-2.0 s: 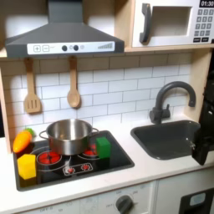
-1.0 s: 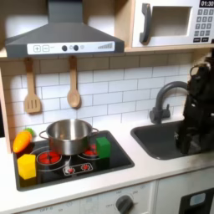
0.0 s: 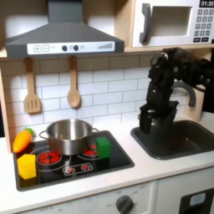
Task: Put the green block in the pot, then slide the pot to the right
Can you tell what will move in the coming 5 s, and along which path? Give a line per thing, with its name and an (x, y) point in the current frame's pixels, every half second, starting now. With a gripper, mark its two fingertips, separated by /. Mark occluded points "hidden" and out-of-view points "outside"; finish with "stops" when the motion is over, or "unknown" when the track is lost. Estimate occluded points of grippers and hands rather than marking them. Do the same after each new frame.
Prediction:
gripper: (145, 132)/(161, 127) (125, 125)/(142, 121) (111, 123)/(127, 120) (103, 126)/(119, 123) (100, 130)/(115, 127) (98, 133)/(113, 131) (96, 140)/(111, 137) (95, 145)/(110, 142) (95, 149)/(110, 146) (95, 153)/(110, 149) (97, 153)/(111, 149)

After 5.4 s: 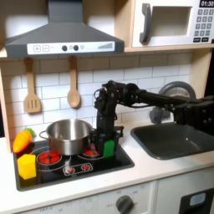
green block: (108, 147) (114, 142) (117, 129) (104, 119) (92, 110) (84, 110) (79, 118) (75, 127) (72, 136) (68, 139) (63, 140)
gripper: (100, 153)/(108, 151) (107, 148)/(115, 146) (109, 134)/(117, 132) (97, 120)/(105, 119) (83, 113)/(91, 112) (75, 113)/(82, 112) (70, 120)/(78, 120) (68, 125)/(76, 124) (66, 125)/(76, 124) (64, 124)/(80, 123) (64, 126)/(80, 124)

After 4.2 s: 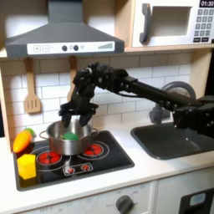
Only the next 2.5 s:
green block: (71, 139) (66, 140) (61, 140) (63, 140) (69, 139) (77, 139)
steel pot: (69, 137) (69, 137) (69, 137) (71, 137) (78, 137) (87, 138)
gripper: (64, 124)/(79, 123) (64, 124)/(80, 122) (64, 128)/(80, 127) (67, 130)/(83, 129) (76, 136)/(91, 135) (82, 137)/(98, 135)

